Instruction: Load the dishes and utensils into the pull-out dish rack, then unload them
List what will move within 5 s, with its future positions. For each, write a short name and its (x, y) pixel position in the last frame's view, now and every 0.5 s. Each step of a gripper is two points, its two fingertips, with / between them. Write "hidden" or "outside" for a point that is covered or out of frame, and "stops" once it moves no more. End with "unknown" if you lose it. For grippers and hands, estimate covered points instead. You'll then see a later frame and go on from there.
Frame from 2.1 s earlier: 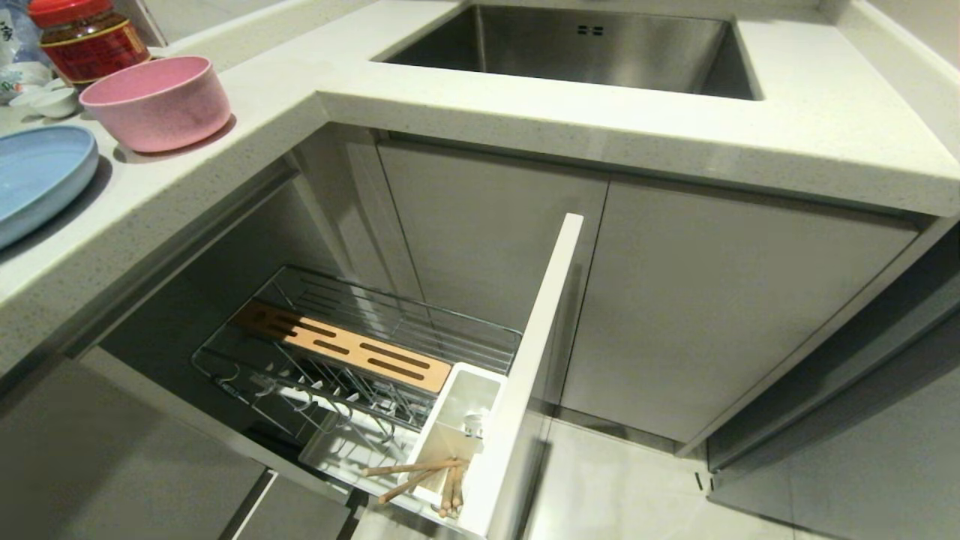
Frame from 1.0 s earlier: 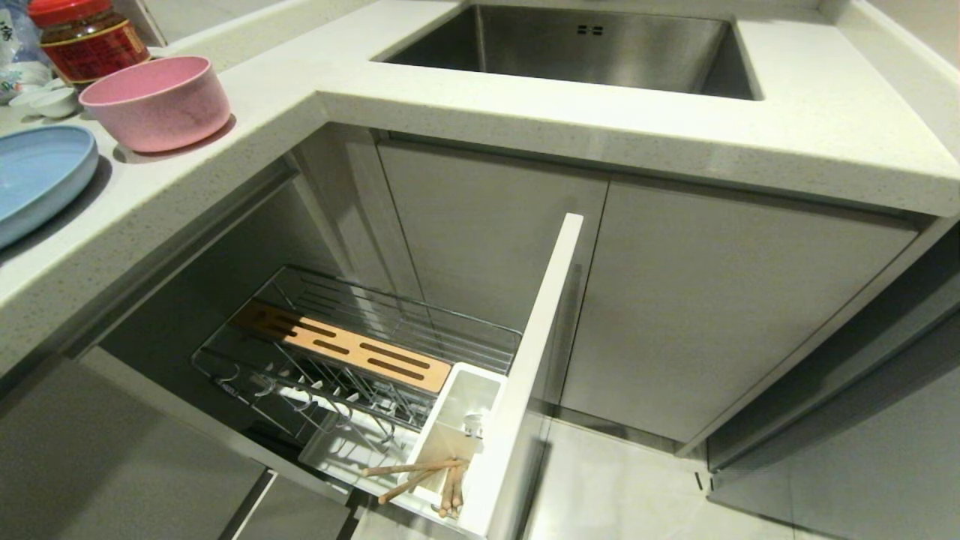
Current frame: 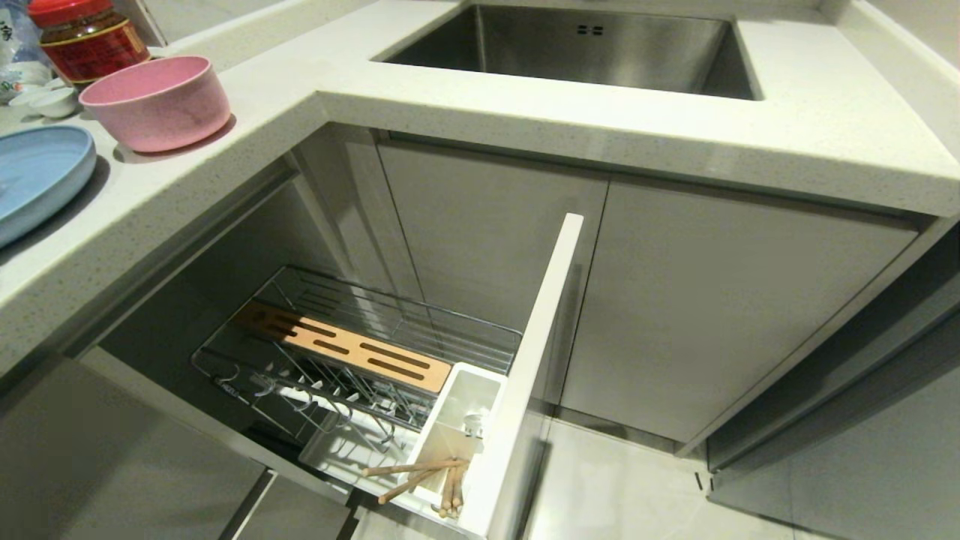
metal fork: hidden hidden hidden (2, 174) (6, 198) (43, 155) (120, 189) (240, 368) (348, 420) (404, 429) (430, 426)
robot's left gripper: outside outside outside outside outside (12, 95)/(14, 91) (173, 217)/(174, 213) (285, 367)/(289, 366) (370, 425)/(374, 425) (415, 436)/(419, 435) (442, 434)/(445, 434)

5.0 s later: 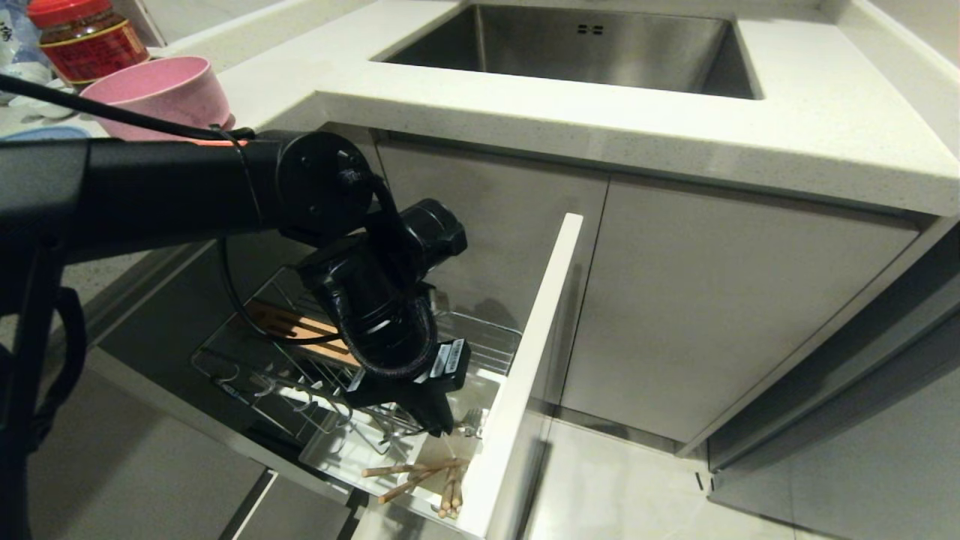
metal fork: (430, 426) (448, 423) (448, 421) (453, 431) stops
robot's left gripper: (442, 434)/(445, 434) (458, 434)/(461, 434) (455, 433)/(458, 432) (434, 432)/(477, 426) (409, 414)/(480, 402) (385, 355)/(394, 353) (222, 225)/(224, 224) (39, 11)/(41, 10) (86, 46)/(101, 43) (109, 56)/(190, 39) (139, 80)/(238, 63)

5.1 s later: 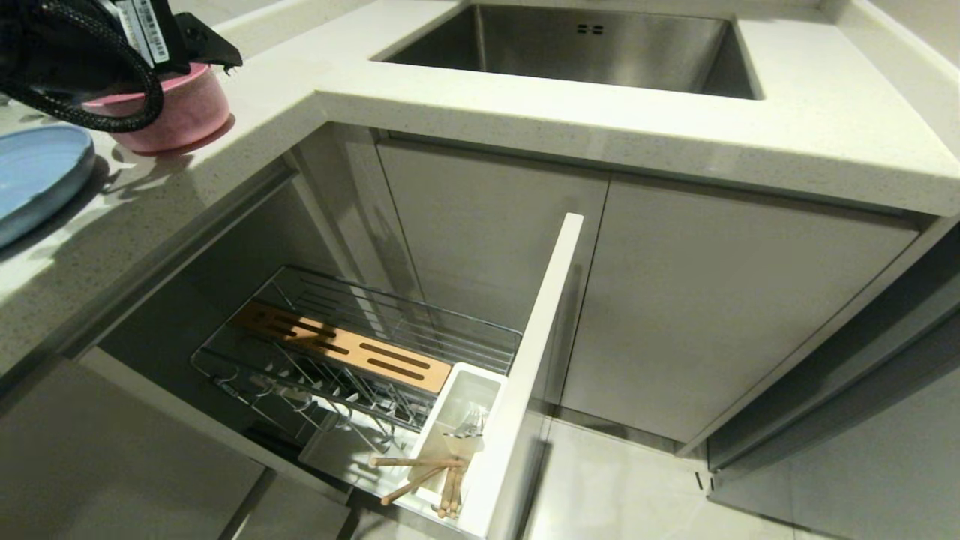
pink bowl: (158, 104) (152, 104) (141, 109) (115, 108) (56, 74) (71, 75) (203, 127) (307, 154) (352, 198) (396, 241) (426, 277)
robot's left gripper: (145, 85)/(247, 71) (143, 96)/(250, 86) (178, 101)/(228, 97) (193, 90)/(196, 90) outside outside (177, 10)/(177, 7) (301, 83)/(301, 81) (386, 175)/(387, 173) (418, 212)/(419, 210) (420, 244)/(420, 242)

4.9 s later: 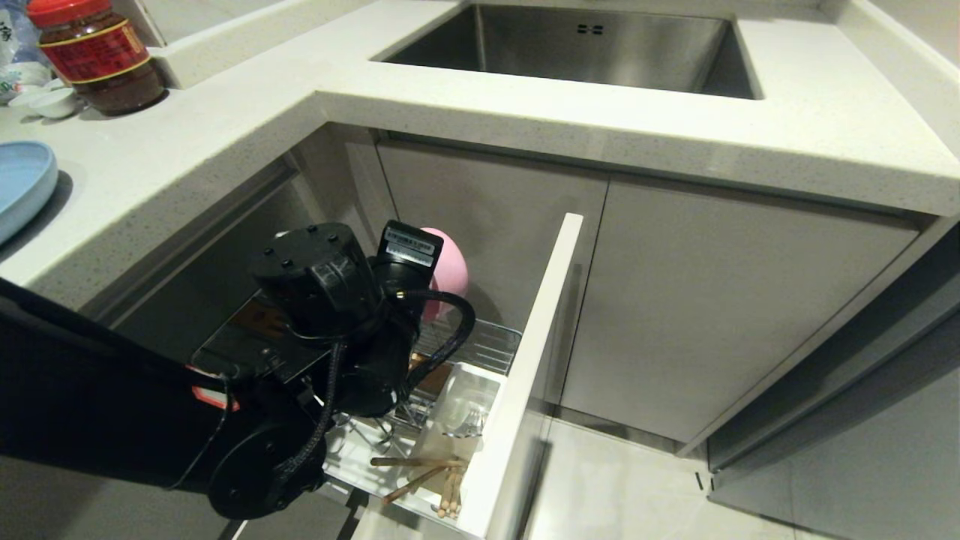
pink bowl: (429, 273) (419, 287) (411, 301) (416, 305) (423, 306) (426, 307) (427, 309) (429, 311) (427, 318) (425, 324) (425, 326)
robot's left gripper: (421, 238)/(421, 237) (416, 254)/(416, 253) (418, 270)/(418, 269) (421, 275)/(422, 274) (400, 245)/(400, 244) (400, 276)/(400, 275) (403, 273)/(403, 272) (409, 282)/(409, 281) (412, 291)/(412, 291) (409, 301)/(407, 275) (389, 331)/(393, 277)

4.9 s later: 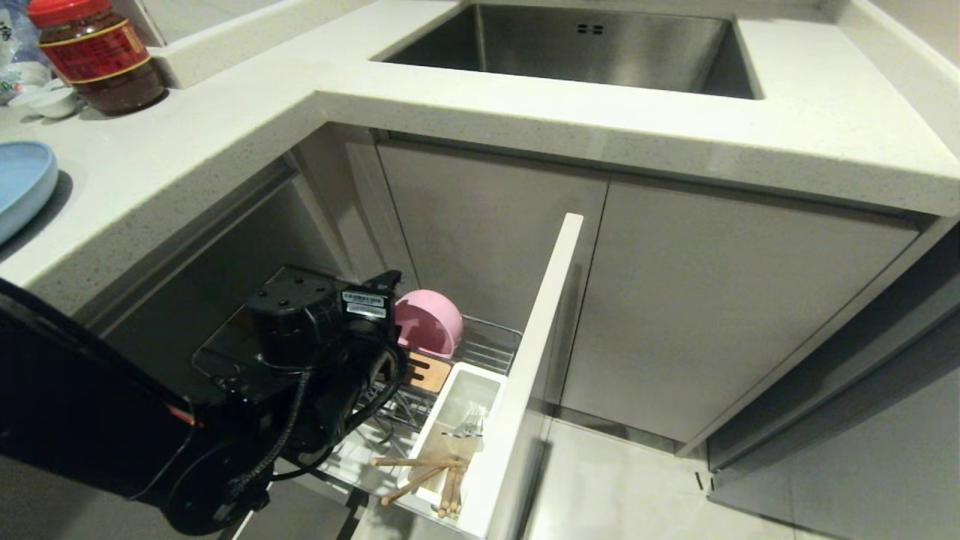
robot's left gripper: (394, 328)/(397, 277) (352, 321)/(361, 285) (282, 164)/(283, 163) outside outside outside outside/(48, 157) outside/(96, 159) outside/(106, 160) (10, 183)/(73, 168) (35, 171)/(37, 170)

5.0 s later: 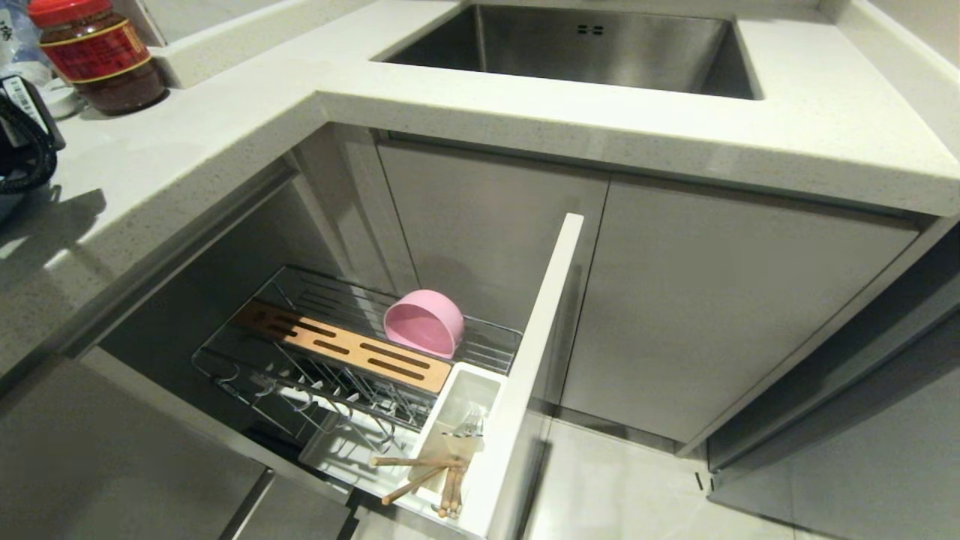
blue plate: (0, 180) hidden hidden hidden (150, 84) (242, 176) (323, 259) (338, 289) (357, 322) (371, 346) (373, 349)
robot's left gripper: (35, 171)/(37, 170) outside outside outside outside (322, 50)/(323, 48) (312, 148)/(313, 146) (328, 196)/(329, 195) (337, 242)/(337, 241) (340, 264)/(340, 263) (340, 274)/(340, 273)

